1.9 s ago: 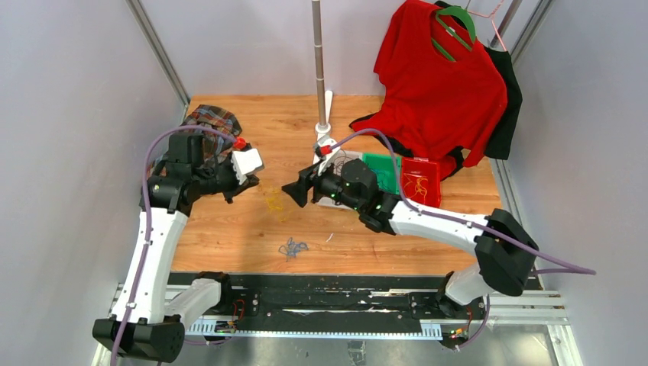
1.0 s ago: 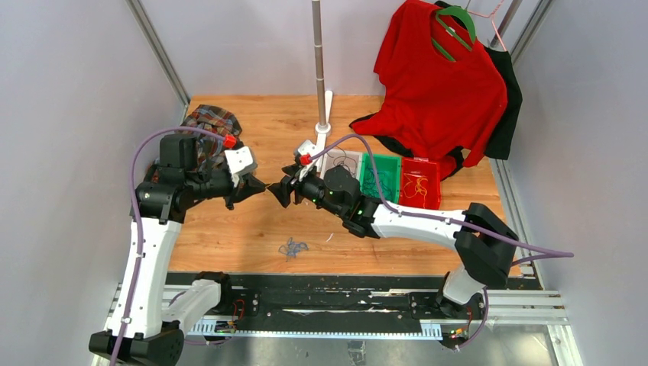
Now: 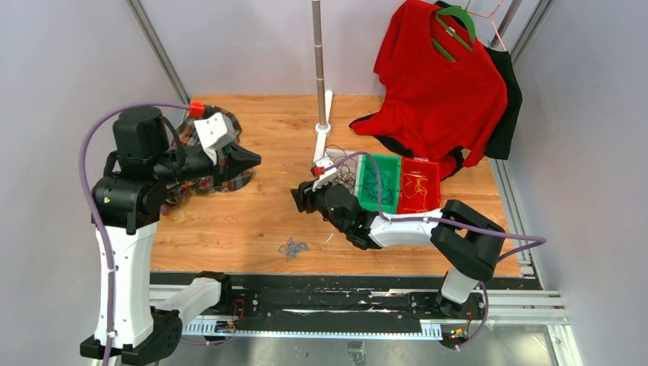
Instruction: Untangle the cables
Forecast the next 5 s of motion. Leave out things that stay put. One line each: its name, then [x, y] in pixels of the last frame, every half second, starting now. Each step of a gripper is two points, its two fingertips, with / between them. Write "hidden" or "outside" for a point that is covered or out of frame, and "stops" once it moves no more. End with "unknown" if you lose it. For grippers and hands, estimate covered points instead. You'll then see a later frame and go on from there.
yellow cable: [268, 180] [258, 142] [270, 158] [270, 171] [268, 166] [262, 150] [249, 119] [269, 160] [290, 196] [293, 203] [355, 184]
yellow cable: [294, 205] [240, 216] [275, 188] [275, 219] [279, 191] [295, 200] [319, 245] stops
robot's left gripper: [261, 159]/[261, 159] [234, 109]/[234, 109] [247, 127]/[247, 127] [249, 136]/[249, 136] [249, 138]/[249, 138] [242, 128]/[242, 128] [202, 72]/[202, 72] [253, 136]/[253, 136] [266, 163]/[266, 163] [273, 173]/[273, 173] [257, 153]/[275, 184]
robot's right gripper: [291, 189]/[303, 183] [305, 204]/[315, 199] [288, 176]/[307, 161] [260, 190]/[273, 168] [259, 188]/[265, 180] [269, 190]/[271, 188] [293, 209]/[294, 208] [305, 182]/[321, 167] [304, 180]/[318, 156] [275, 193]/[278, 183] [356, 154]/[357, 154]

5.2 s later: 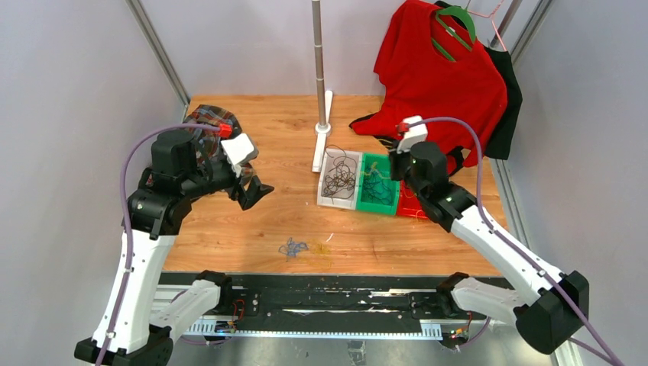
yellow cable: [383, 176] [408, 192] [413, 197] [415, 191] stops
yellow cable: [320, 249] [320, 249] [320, 249] [320, 249] [323, 246] [310, 208] [300, 209] [297, 200] [297, 198] [293, 223] [292, 228]
robot's left gripper: [257, 157]/[274, 186] [257, 161]/[273, 192] [259, 169]/[274, 198] [261, 186]/[274, 214] [259, 184]/[272, 213] [267, 187]/[277, 216] [277, 194]/[283, 223] [280, 210]/[280, 210] [279, 210]/[279, 210] [277, 213]/[277, 213] [274, 210]/[278, 228]
robot's right gripper: [390, 155]/[391, 154] [431, 172]/[436, 172] [413, 169]/[430, 169] [323, 228]/[334, 215] [323, 242]/[323, 241] [320, 208]/[321, 208] [305, 205]/[305, 204] [301, 200]/[301, 199] [299, 190]/[301, 189] [298, 186]/[300, 184] [317, 194]/[325, 190]

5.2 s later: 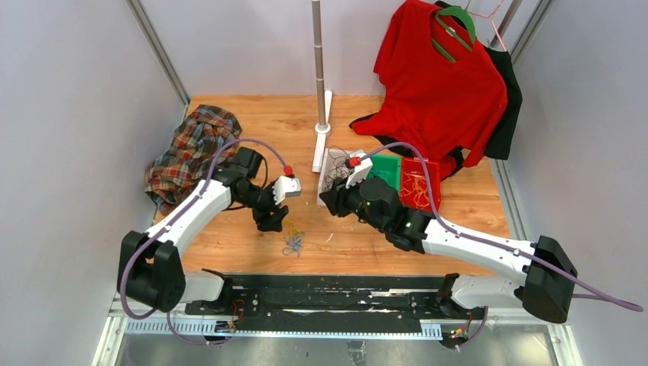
yellow cable: [292, 228] [292, 228] [292, 220] [292, 203] [290, 203] [334, 184] [411, 193] [413, 195] [415, 195] [415, 195] [417, 189]
blue cable: [293, 243] [293, 243] [293, 243] [293, 243] [293, 243] [293, 243] [293, 243] [293, 243] [293, 242] [294, 233] [294, 218]
robot's left gripper: [279, 213]/[282, 230] [288, 219]/[289, 228] [287, 204]/[287, 204] [284, 196]/[284, 196] [286, 199]/[286, 199] [282, 185]/[289, 217] [281, 211]/[286, 238] [283, 217]/[288, 243] [291, 224]/[293, 242] [294, 224]/[294, 224] [291, 215]/[291, 215]
robot's right gripper: [321, 193]/[328, 190] [325, 195]/[332, 191] [319, 198]/[332, 191] [296, 201]/[309, 189] [287, 199]/[293, 193] [334, 179]/[335, 179] [427, 176]/[429, 176] [427, 169]/[441, 172] [409, 166]/[423, 169] [368, 179]/[382, 178] [307, 217]/[319, 204]

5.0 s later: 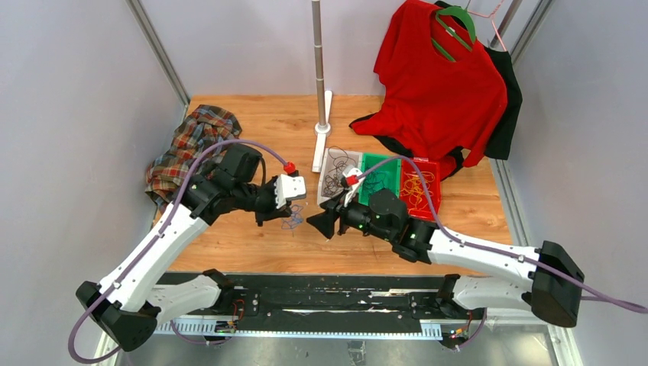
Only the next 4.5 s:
blue cable: [294, 217] [294, 218] [295, 221] [295, 224] [298, 220] [330, 205] [378, 186] [378, 185] [378, 184] [372, 179]
robot's left gripper: [291, 215]/[291, 215] [293, 217]/[293, 217] [294, 219]/[294, 219] [292, 216]/[292, 216] [291, 215]/[291, 215] [283, 192]/[290, 226] [257, 168]/[276, 195] [233, 170]/[257, 185] [238, 184]/[262, 192] [232, 181]/[258, 187]
robot's right gripper: [308, 217]/[320, 204] [293, 215]/[303, 203] [315, 205]/[316, 204] [302, 215]/[313, 196] [290, 229]/[295, 211] [310, 196]/[310, 195] [373, 167]/[386, 164] [402, 158]/[427, 157] [469, 194]/[490, 207] [451, 193]/[473, 201]

